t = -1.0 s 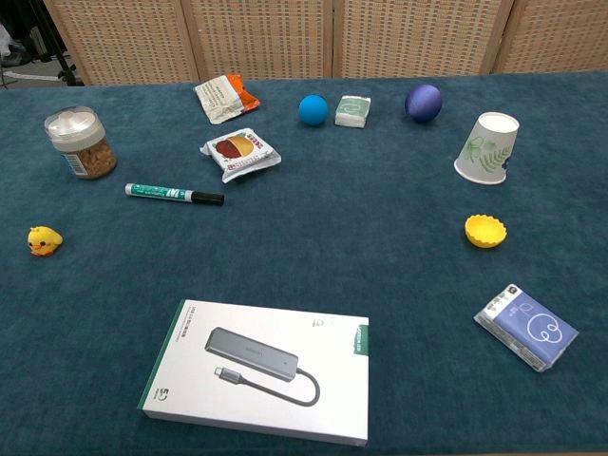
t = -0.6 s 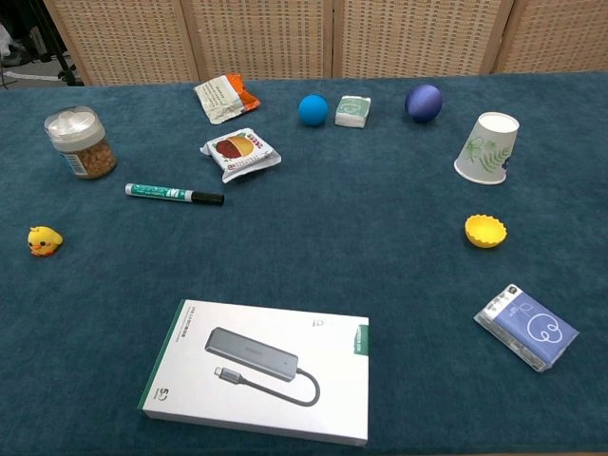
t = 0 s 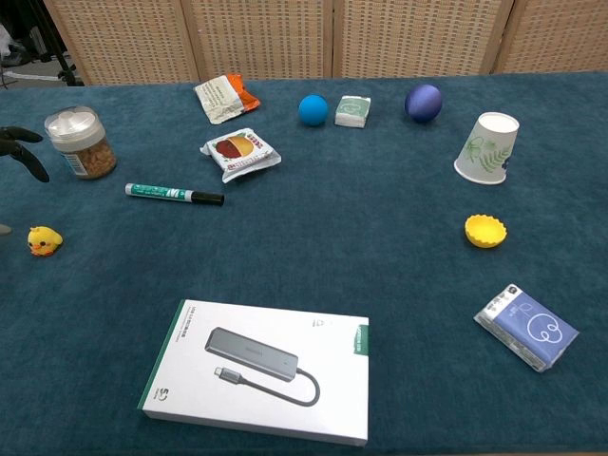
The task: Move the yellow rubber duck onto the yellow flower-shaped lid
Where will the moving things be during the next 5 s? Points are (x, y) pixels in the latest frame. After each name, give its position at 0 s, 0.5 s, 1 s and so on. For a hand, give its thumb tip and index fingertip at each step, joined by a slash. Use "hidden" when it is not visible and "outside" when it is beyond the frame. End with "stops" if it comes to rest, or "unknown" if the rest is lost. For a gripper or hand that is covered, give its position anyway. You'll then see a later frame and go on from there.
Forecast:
yellow rubber duck: (45, 241) (45, 241) (46, 241) (64, 222) (198, 220) (298, 238) (297, 247) stops
left robot hand: (9, 230)/(47, 180) (20, 246)/(50, 209) (31, 248)/(52, 226) (50, 228)/(69, 208) (184, 225)/(206, 207) (286, 242)/(307, 226) (275, 263)/(334, 171) (116, 147)/(161, 19) outside outside outside
right robot hand: outside outside outside outside outside outside outside outside (606, 185)/(575, 122) (415, 258)/(368, 196) (320, 259)/(295, 220)

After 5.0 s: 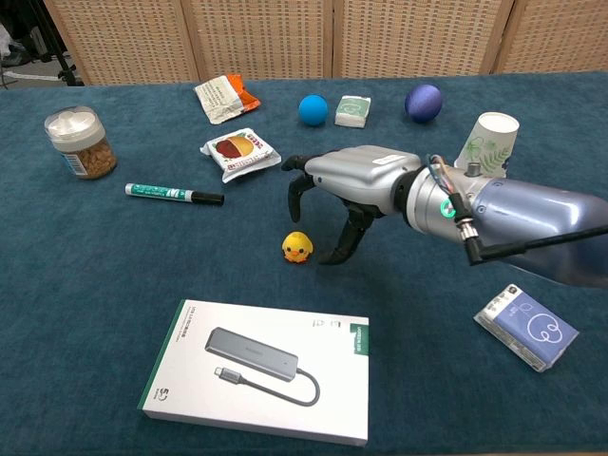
yellow rubber duck: (297, 247) (297, 247) (296, 246) (293, 242) (333, 193) (435, 196) (473, 211) (483, 221) (486, 226) stops
right robot hand: (320, 259)/(295, 220) (308, 257)/(291, 224) (301, 253)/(292, 227) (299, 247)/(293, 226) (341, 199)/(335, 178) (443, 202)/(435, 179) (482, 216)/(473, 194) (492, 223)/(482, 202) (498, 220)/(482, 199) (503, 206)/(485, 184) outside

